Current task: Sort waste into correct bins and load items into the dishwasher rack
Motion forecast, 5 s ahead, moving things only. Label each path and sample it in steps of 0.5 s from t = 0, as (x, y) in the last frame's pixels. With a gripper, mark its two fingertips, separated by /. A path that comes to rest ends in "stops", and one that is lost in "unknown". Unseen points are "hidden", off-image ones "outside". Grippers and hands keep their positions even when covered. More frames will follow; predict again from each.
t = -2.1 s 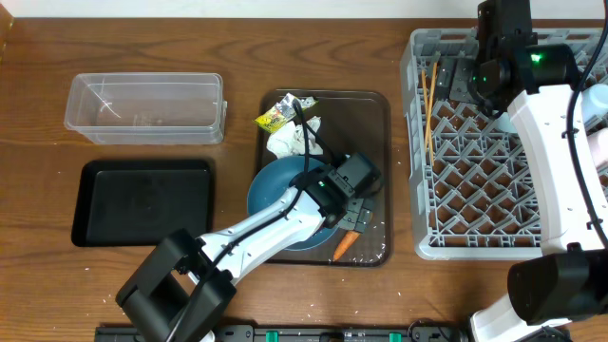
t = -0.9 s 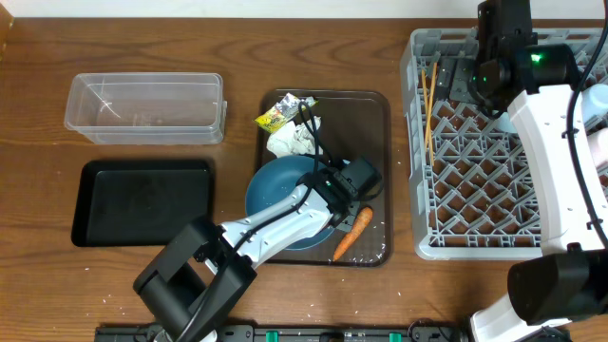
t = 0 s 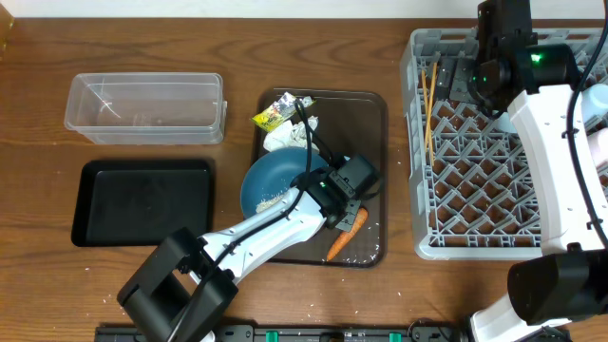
blue bowl: (288, 194) (291, 188) (286, 181) (264, 167) (225, 154) (188, 157) (176, 166) (176, 167) (179, 168) (178, 170) (165, 172)
white rice: (283, 210) (286, 205) (282, 195) (262, 176) (245, 163) hidden (182, 185) (177, 190) (175, 192) (169, 198) (163, 207)
robot's left gripper: (335, 207)/(336, 208) (336, 200)/(337, 201) (332, 192)/(334, 193) (311, 181)/(312, 182) (271, 151)/(272, 151) (232, 140)/(234, 140) (210, 137)/(211, 137) (204, 138)/(205, 137) (195, 138)/(196, 137) (183, 141)/(183, 141) (161, 144)/(162, 144)

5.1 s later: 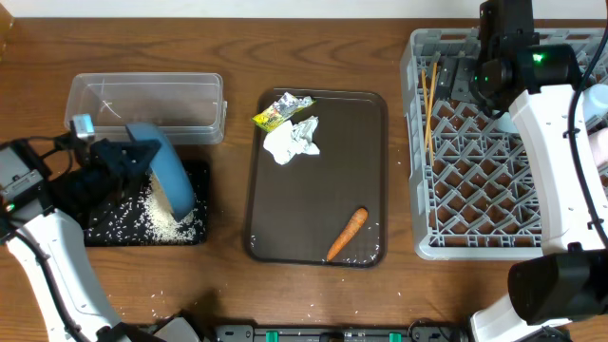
blue bowl: (161, 172) (155, 170) (145, 172) (138, 173) (144, 175) (146, 182) (142, 176) (146, 170) (230, 181) (277, 181) (291, 179)
robot's left gripper: (156, 144)/(156, 143) (145, 145)/(145, 144) (126, 147)/(126, 146) (122, 148)/(122, 147) (124, 149)/(123, 149) (127, 151)/(126, 151) (127, 152)/(126, 151) (133, 147)/(133, 146) (243, 169)/(244, 169) (317, 182)/(318, 183) (333, 187)/(334, 187)

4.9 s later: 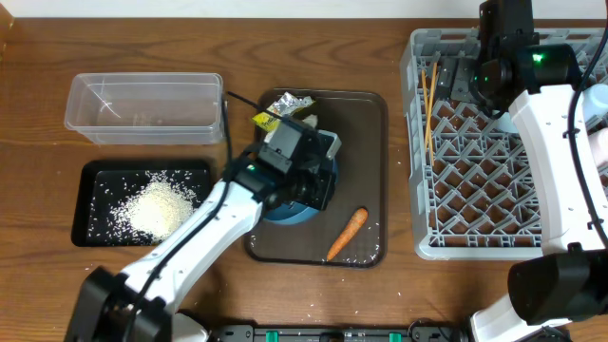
robot's left gripper: (334, 188)/(335, 188) (320, 182)/(337, 187) (285, 171)/(310, 174) (130, 212)/(163, 181) (123, 222)/(158, 186) (153, 212)/(181, 183) (249, 204)/(280, 207) (322, 221)/(349, 242) (346, 232)/(369, 259) (349, 224)/(371, 250) (346, 221)/(368, 246)
robot's right gripper: (446, 85)/(500, 94) (446, 85)/(500, 94) (446, 85)/(500, 94) (417, 68)/(465, 80) (330, 117)/(372, 110) (320, 127)/(365, 115) (356, 91)/(407, 82) (450, 71)/(499, 89) stops

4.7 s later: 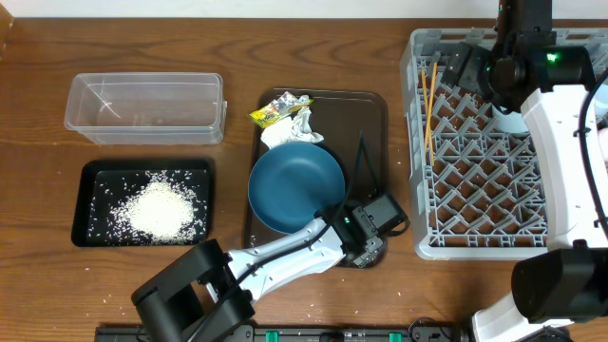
orange carrot: hidden hidden hidden hidden hidden hidden hidden hidden hidden (167, 177) (160, 197)
robot's left gripper: (348, 218)/(370, 244) (345, 223)/(368, 247) (353, 230)/(368, 245) (360, 226)/(370, 236) (358, 225)/(371, 237) (347, 217)/(365, 235) (350, 226)/(364, 239) (357, 229)/(365, 237) (285, 168)/(296, 171) (154, 166)/(164, 158) (141, 193)/(154, 177)

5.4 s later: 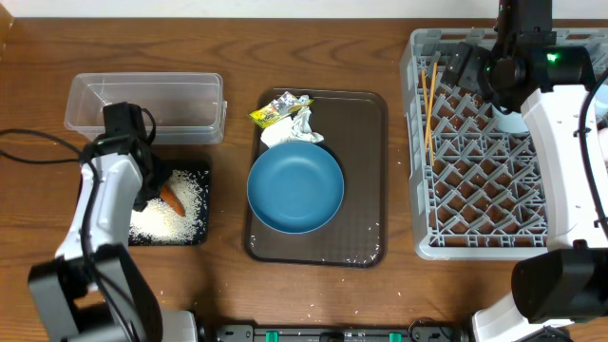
blue bowl: (295, 187) (295, 187) (295, 187) (295, 187) (295, 187) (295, 187) (295, 187) (302, 186) (302, 169) (457, 135) (496, 124)
robot's left gripper: (140, 197)/(154, 179) (181, 169)/(205, 151) (141, 204)/(163, 178) (97, 256)/(109, 208) stops
robot's right gripper: (451, 70)/(500, 90) (451, 70)/(500, 90) (451, 70)/(500, 90) (424, 71)/(467, 91) (274, 158)/(316, 137) (250, 224)/(276, 199) (259, 227)/(273, 214) (270, 216)/(270, 216) (264, 190)/(264, 190) (422, 106)/(422, 106) (478, 116)/(478, 116)

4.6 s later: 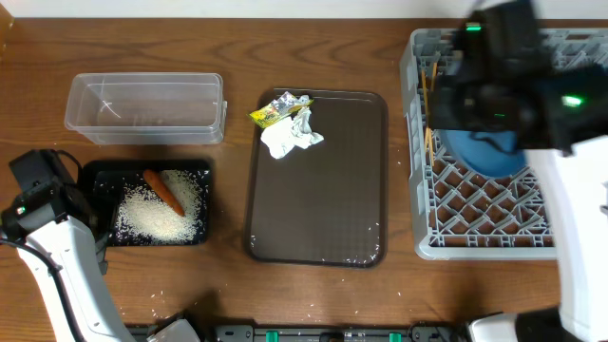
blue bowl: (488, 128) (498, 123) (461, 139) (490, 148) (496, 149) (500, 144) (502, 143) (505, 151) (508, 161) (496, 214) (506, 247)
robot's right gripper: (442, 105)/(442, 105) (475, 118)/(475, 118) (459, 141)/(459, 141) (493, 144)/(493, 144) (497, 142)/(507, 148) (513, 130)/(533, 145) (522, 132)/(545, 143) (520, 105)/(529, 108) (515, 124)/(521, 126) (510, 137)/(524, 143) (505, 155)/(520, 163)

